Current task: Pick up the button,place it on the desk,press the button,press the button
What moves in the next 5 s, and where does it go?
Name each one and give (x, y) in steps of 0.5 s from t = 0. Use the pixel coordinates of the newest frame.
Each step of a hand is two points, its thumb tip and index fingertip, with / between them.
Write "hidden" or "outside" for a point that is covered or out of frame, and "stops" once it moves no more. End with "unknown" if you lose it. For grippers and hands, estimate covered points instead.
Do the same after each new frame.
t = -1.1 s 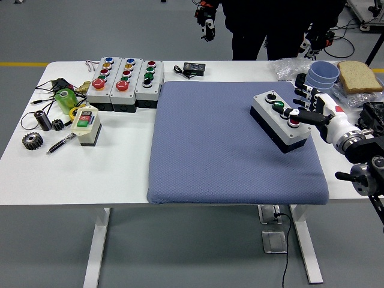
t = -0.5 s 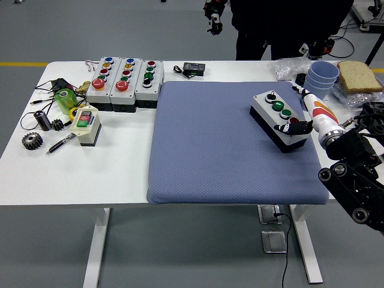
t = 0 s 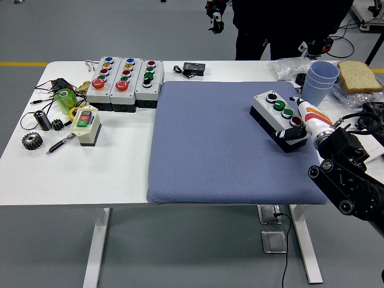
grey four-button control box: (280, 121) (280, 122) (278, 108) (240, 129) (232, 153) stops
white five-fingered robot hand: (273, 135)/(290, 98) (276, 143)/(293, 108) (282, 128)/(296, 90) (251, 150)/(248, 110) (247, 170)/(234, 131) (249, 170)/(231, 128) (252, 155)/(237, 106) (252, 144)/(248, 105) (248, 156)/(251, 137) (248, 160)/(253, 140) (243, 152)/(247, 132)
gloved human hand on the left: (209, 29)/(217, 33) (208, 30)/(214, 34) (206, 31)/(214, 34) (204, 33)/(211, 36) stops

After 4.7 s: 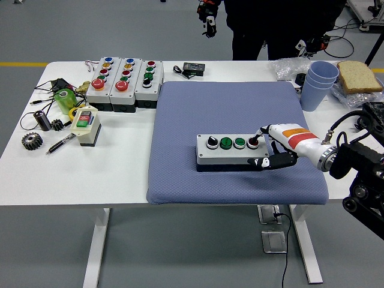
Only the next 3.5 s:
white five-fingered robot hand: (248, 161)/(253, 140) (239, 146)/(244, 126) (237, 156)/(241, 135) (239, 153)/(243, 133) (261, 102)/(267, 85) (312, 73)/(315, 61) (348, 78)/(340, 79) (358, 78)/(346, 82)
gloved human hand on the left: (202, 34)/(209, 37) (202, 34)/(209, 37) (202, 34)/(209, 37) (202, 33)/(209, 36) (206, 30)/(210, 34) (221, 20)/(209, 33) (225, 42)/(201, 64) (203, 101)/(178, 137)
gloved human hand on the right: (296, 48)/(302, 56) (296, 48)/(302, 56) (296, 48)/(302, 55) (297, 48)/(303, 55) (299, 49)/(305, 56) outside outside (296, 40)/(298, 45)

